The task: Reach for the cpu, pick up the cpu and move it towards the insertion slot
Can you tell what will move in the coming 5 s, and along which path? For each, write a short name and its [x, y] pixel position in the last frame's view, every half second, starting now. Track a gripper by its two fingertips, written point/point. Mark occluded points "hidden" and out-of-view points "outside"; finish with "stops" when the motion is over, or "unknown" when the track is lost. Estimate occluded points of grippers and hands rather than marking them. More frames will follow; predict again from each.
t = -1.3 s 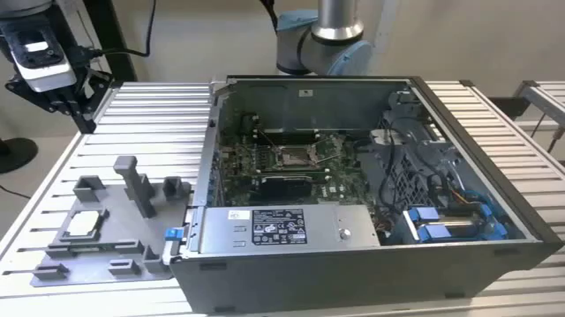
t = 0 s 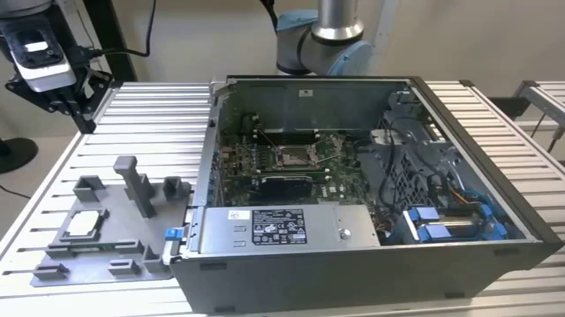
black two-finger gripper: [86, 132]/[91, 131] [76, 135]/[81, 134] [66, 139]/[72, 138] [56, 142]/[62, 141] [49, 143]/[55, 142] [47, 143]/[53, 142] [45, 143]/[54, 142] [41, 142]/[56, 141] [37, 141]/[60, 140] [32, 140]/[64, 139] [27, 139]/[68, 138]

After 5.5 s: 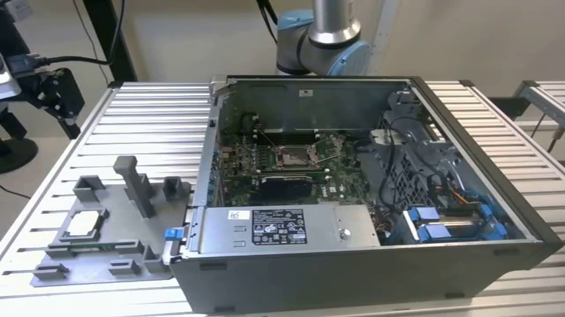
black two-finger gripper: [22, 137]/[72, 137] [26, 142]/[74, 142] [29, 146]/[77, 146] [30, 150]/[79, 149] [31, 151]/[80, 150] [32, 153]/[81, 152] [33, 154]/[82, 153] [34, 156]/[83, 155] [35, 158]/[84, 157] stops

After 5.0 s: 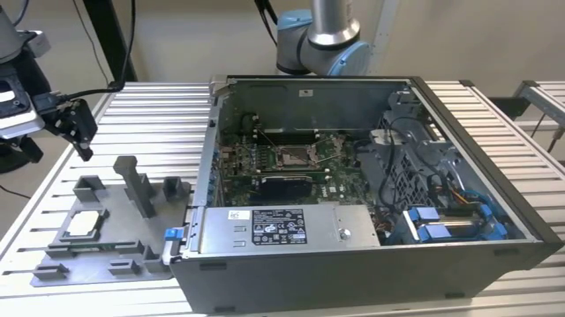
black two-finger gripper: [37, 161]/[86, 159] [39, 163]/[87, 162] [40, 165]/[88, 164] [41, 167]/[89, 166] [43, 170]/[90, 167] [45, 172]/[92, 170] [46, 173]/[93, 172] [48, 176]/[94, 174] [50, 179]/[96, 177] [49, 184]/[96, 182] [48, 191]/[95, 188]

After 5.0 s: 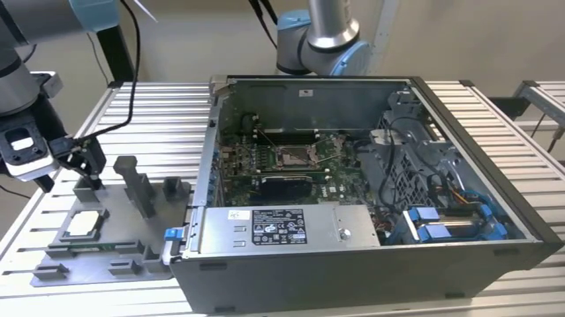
black two-finger gripper: [48, 191]/[95, 188] [48, 195]/[96, 193] [49, 200]/[96, 197] [49, 202]/[96, 200] [49, 204]/[96, 202] stops

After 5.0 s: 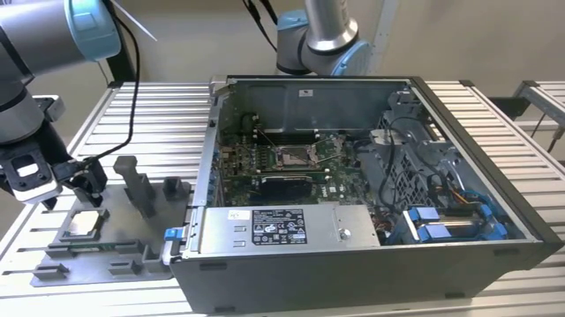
black two-finger gripper: [50, 209]/[97, 206] [51, 209]/[97, 207] [51, 210]/[97, 207] [52, 211]/[98, 208] [53, 213]/[99, 211] [54, 217]/[99, 216] [55, 221]/[100, 219] [56, 224]/[100, 221] [57, 225]/[101, 223] stops

